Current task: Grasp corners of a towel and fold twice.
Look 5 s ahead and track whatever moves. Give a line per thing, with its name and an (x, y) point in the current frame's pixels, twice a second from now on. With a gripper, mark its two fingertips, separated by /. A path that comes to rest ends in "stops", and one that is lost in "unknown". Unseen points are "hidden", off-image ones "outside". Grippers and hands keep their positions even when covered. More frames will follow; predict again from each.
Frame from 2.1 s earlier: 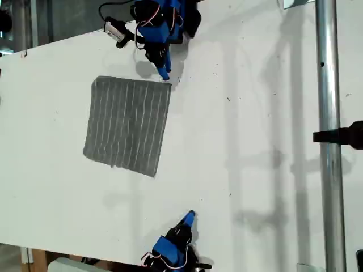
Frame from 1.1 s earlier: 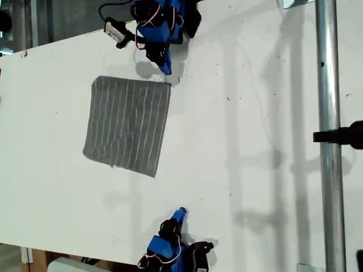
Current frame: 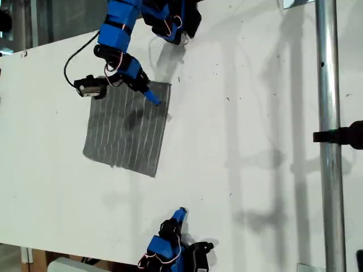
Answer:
gray striped towel: (127, 125) (127, 124) (125, 122) (125, 122) (125, 122) (125, 122) (125, 122) (125, 125) (153, 133) (159, 137) (142, 136)
robot's left gripper: (184, 210)/(184, 210) (184, 210)/(184, 210) (182, 209)/(182, 209) (163, 202)/(163, 202) (145, 181)/(148, 177) (136, 169)/(148, 157) (147, 167)/(155, 157) (149, 170)/(149, 170) (165, 175)/(166, 174) (170, 179)/(170, 179) (119, 176)/(120, 176)
robot's right gripper: (148, 85)/(141, 67) (159, 83)/(153, 67) (159, 85)/(159, 85) (161, 87)/(161, 87) (161, 88)/(160, 88) (161, 87)/(161, 87) (161, 87)/(161, 87) (160, 90)/(160, 90) (186, 97)/(186, 97) (177, 101)/(177, 101) (119, 93)/(119, 93)

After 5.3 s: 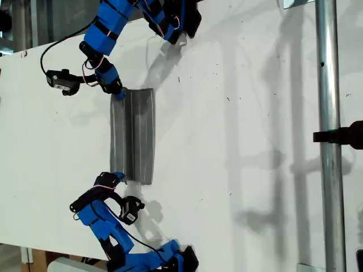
gray striped towel: (133, 136) (137, 139) (142, 141) (143, 142) (143, 142) (142, 147) (152, 117) (160, 113) (154, 126) (151, 132) (151, 131)
robot's left gripper: (121, 178)/(121, 177) (145, 174)/(146, 173) (149, 189)/(153, 180) (145, 200)/(149, 187) (169, 207)/(171, 201) (173, 207)/(174, 205) (173, 207)/(174, 205) (174, 206)/(175, 204) (174, 206)/(175, 204) (176, 205)/(177, 203) (177, 203)/(178, 201)
robot's right gripper: (121, 95)/(121, 95) (145, 96)/(145, 95) (146, 91)/(143, 82) (141, 70)/(143, 54) (146, 86)/(151, 69) (140, 113)/(146, 103) (149, 82)/(149, 82) (147, 95)/(147, 95) (140, 122)/(142, 118) (113, 120)/(121, 106) (128, 103)/(132, 94)

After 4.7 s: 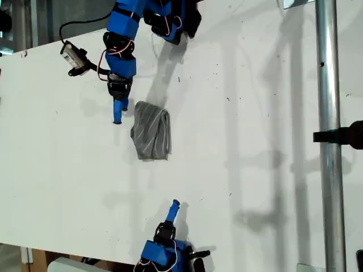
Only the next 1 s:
robot's left gripper: (176, 204)/(177, 202) (179, 203)/(179, 199) (186, 209)/(189, 206)
robot's right gripper: (121, 112)/(127, 99) (141, 92)/(144, 86) (160, 77)/(161, 75)

